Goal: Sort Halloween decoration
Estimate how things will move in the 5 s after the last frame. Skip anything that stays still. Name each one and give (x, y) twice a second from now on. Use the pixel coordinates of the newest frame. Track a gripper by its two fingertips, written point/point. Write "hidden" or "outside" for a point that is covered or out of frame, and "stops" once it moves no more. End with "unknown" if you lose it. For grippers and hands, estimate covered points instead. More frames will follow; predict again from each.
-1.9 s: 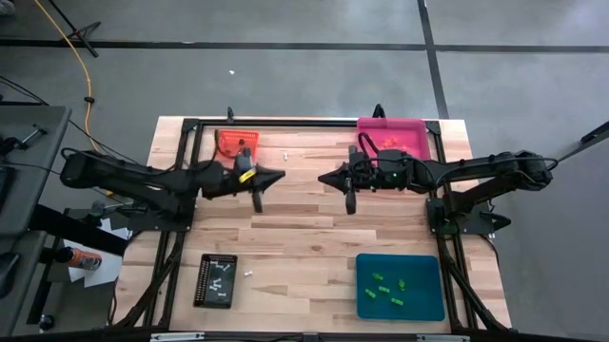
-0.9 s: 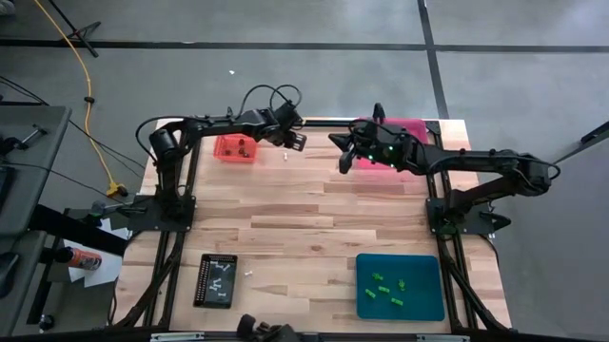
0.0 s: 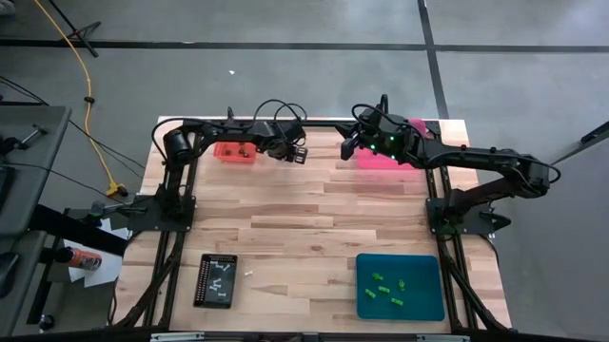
small white bone: hidden hidden hidden hidden (265, 157) (273, 173) (275, 170) (275, 170) hidden hidden hidden
robot's left gripper: (283, 159)/(289, 161) (285, 164)/(285, 164) (285, 154)/(285, 154) (284, 124)/(284, 124) (267, 159)/(267, 159) (275, 176)/(275, 176) (276, 172)/(276, 172) (276, 172)/(276, 172) (245, 248)/(245, 248) (212, 289)/(212, 289) (215, 280)/(214, 281)
robot's right gripper: (335, 125)/(335, 125) (335, 125)/(335, 125) (335, 125)/(335, 125) (332, 129)/(332, 129) (323, 154)/(323, 154) (319, 175)/(319, 175) (318, 170)/(318, 170) (318, 168)/(318, 168) (320, 171)/(320, 171) (318, 171)/(318, 171) (315, 173)/(315, 173)

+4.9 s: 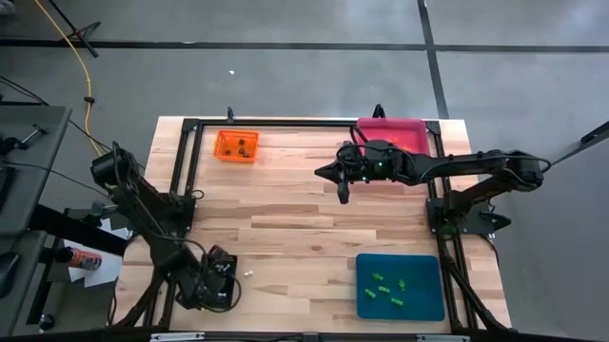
small white bone: (248, 274) (248, 274) hidden hidden hidden hidden hidden hidden hidden (273, 179) (272, 185)
robot's left gripper: (215, 283)/(214, 283) (216, 274)/(211, 282) (243, 245)/(241, 255) (254, 264)/(256, 275) (248, 269)/(250, 279) (246, 271)/(248, 281) (248, 277)/(248, 277) (250, 275)/(250, 275) (288, 230)/(288, 230) (275, 179)/(275, 179) (276, 185)/(276, 185)
robot's right gripper: (316, 173)/(316, 173) (315, 173)/(315, 173) (315, 173)/(315, 173) (322, 181)/(322, 181) (323, 182)/(323, 182) (323, 182)/(323, 182) (323, 181)/(323, 181) (323, 181)/(323, 181) (321, 183)/(321, 183) (311, 190)/(311, 190) (311, 178)/(311, 178)

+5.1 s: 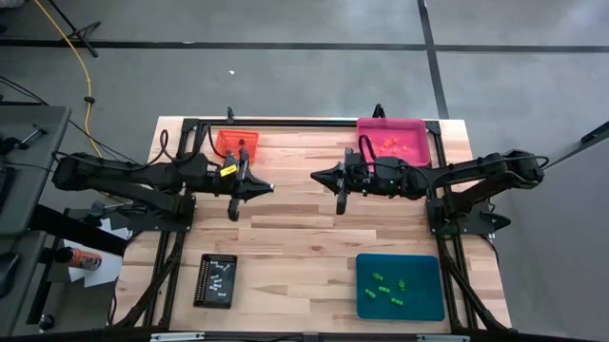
small white bone: (272, 186) hidden hidden hidden hidden (214, 263) stops
robot's left gripper: (274, 189)/(274, 189) (239, 260)/(239, 260) (220, 287)/(220, 287) (222, 279)/(221, 281) (230, 270)/(229, 280) (255, 180)/(255, 181) (266, 181)/(266, 181) (247, 171)/(247, 171) (228, 174)/(228, 174) (233, 180)/(233, 180) (234, 181)/(234, 181)
robot's right gripper: (312, 176)/(312, 176) (315, 192)/(315, 192) (319, 200)/(319, 200) (319, 200)/(319, 200) (320, 203)/(320, 203) (320, 192)/(320, 192) (327, 181)/(327, 181) (327, 183)/(327, 183) (328, 179)/(328, 179) (333, 179)/(333, 179) (369, 186)/(369, 186)

